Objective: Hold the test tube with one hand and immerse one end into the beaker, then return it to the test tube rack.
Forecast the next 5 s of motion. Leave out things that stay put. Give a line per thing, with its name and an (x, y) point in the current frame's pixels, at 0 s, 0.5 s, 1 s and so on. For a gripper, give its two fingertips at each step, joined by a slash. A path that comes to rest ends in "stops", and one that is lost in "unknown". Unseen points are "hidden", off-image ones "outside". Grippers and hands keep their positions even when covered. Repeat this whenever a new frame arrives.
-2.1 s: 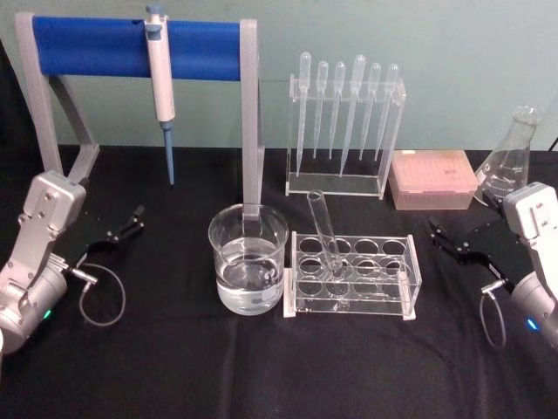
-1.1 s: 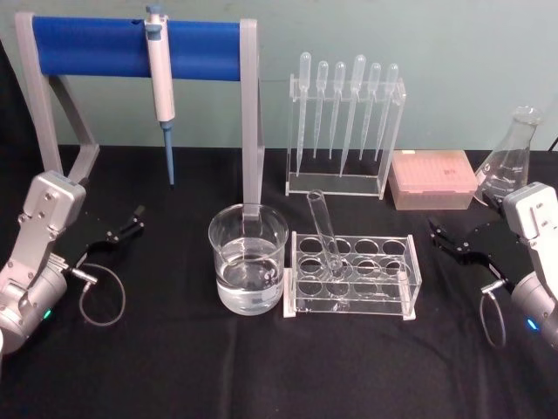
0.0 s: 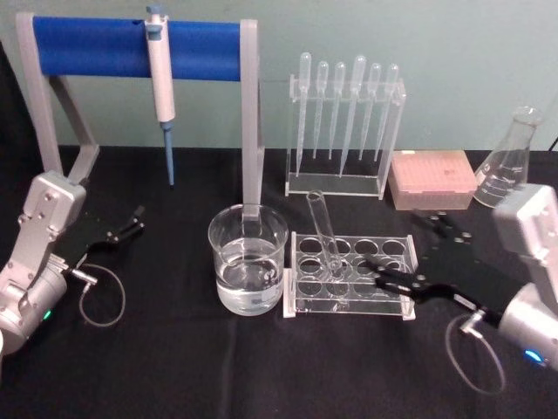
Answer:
glass test tube: (329, 249) (329, 249) (329, 249) (331, 245) (341, 222) (353, 189) stops
robot's right gripper: (367, 263)/(410, 220) (316, 254)/(353, 208) (301, 240)/(331, 202) (303, 231)/(316, 215) (323, 195)/(332, 185) (335, 162)/(346, 153) stops

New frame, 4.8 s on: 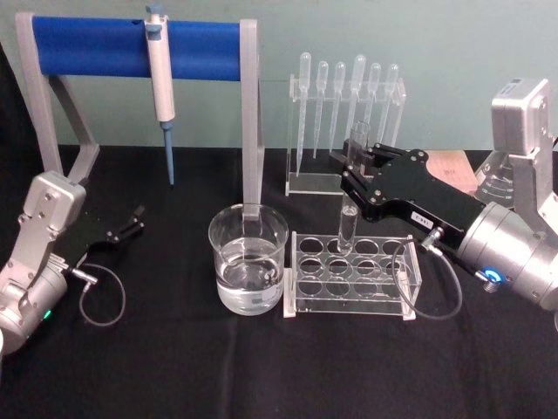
glass test tube: (352, 189) (352, 189) (352, 189) (352, 189) (352, 189) (331, 175) (272, 162) (257, 200) (250, 228) stops
robot's right gripper: (334, 163)/(345, 153) (334, 163)/(345, 153) (334, 163)/(345, 153) (334, 163)/(345, 153) (334, 163)/(345, 153) (313, 144)/(324, 134) (243, 131)/(254, 121) (227, 177)/(236, 167) (230, 205)/(239, 196) stops

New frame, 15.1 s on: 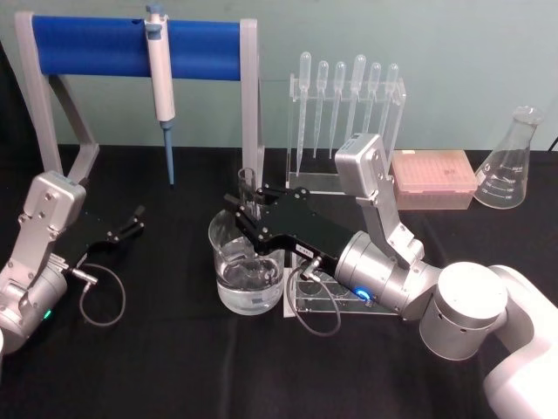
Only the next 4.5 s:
glass test tube: (250, 228) (250, 228) (246, 211) (246, 143) (330, 155) (336, 183) (342, 210) (340, 231) (335, 243) (331, 245)
robot's right gripper: (230, 204)/(240, 194) (230, 204)/(240, 194) (226, 191)/(235, 181) (222, 117)/(234, 106) (309, 130)/(321, 120) (334, 176)/(346, 167) (330, 189)/(341, 181) (323, 208)/(334, 200) (313, 224)/(330, 209) (374, 257)/(414, 231)

